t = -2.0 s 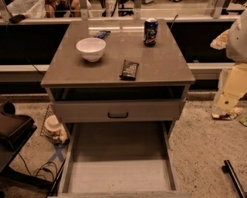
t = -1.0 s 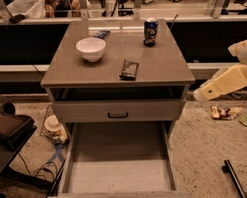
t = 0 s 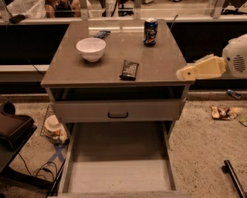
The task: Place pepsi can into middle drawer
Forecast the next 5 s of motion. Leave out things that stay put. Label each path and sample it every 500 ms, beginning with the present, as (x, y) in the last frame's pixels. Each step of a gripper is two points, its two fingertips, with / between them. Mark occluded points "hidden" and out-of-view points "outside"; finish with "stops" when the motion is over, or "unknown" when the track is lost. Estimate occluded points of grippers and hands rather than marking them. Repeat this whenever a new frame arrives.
robot gripper with yellow fingers: (178, 75)/(196, 63) (170, 65)/(186, 55) (162, 55)/(177, 48) (159, 35)/(172, 31) (159, 26)/(171, 23) (160, 24)/(171, 21) (157, 31)/(168, 27) (152, 33)/(163, 28) (148, 35)/(158, 29) (144, 36)/(154, 30) (141, 35)/(150, 28)

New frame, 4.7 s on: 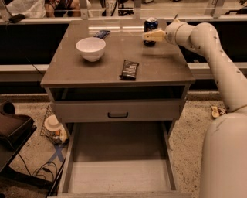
blue Pepsi can: (151, 32) (151, 32) (150, 32) (150, 32) (149, 32) (152, 27) (161, 18) (165, 19) (172, 20) (179, 39) (186, 53)
robot gripper with yellow fingers: (143, 36)/(153, 29) (140, 35)/(149, 28) (139, 33)/(148, 27) (140, 30)/(148, 26) (141, 30)/(148, 26) (144, 25)/(150, 21) (153, 16)/(160, 12) (155, 17)/(164, 12) (161, 17)/(172, 10) (167, 36)/(180, 26) (174, 52)/(188, 39)

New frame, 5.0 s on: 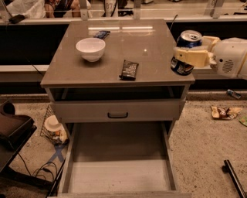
blue Pepsi can: (186, 53) (182, 65) (172, 98) (162, 122) (158, 128) (143, 134) (128, 144) (119, 149) (111, 151) (108, 152) (107, 153)
robot gripper with yellow fingers: (174, 52)/(188, 39) (170, 64)/(184, 51) (160, 101)/(173, 83) (151, 127)/(163, 107) (147, 135)/(157, 115) (134, 140)/(143, 122) (121, 150)/(129, 133) (112, 155)/(119, 139) (105, 158)/(110, 142) (103, 160)/(109, 144) (101, 160)/(108, 145)

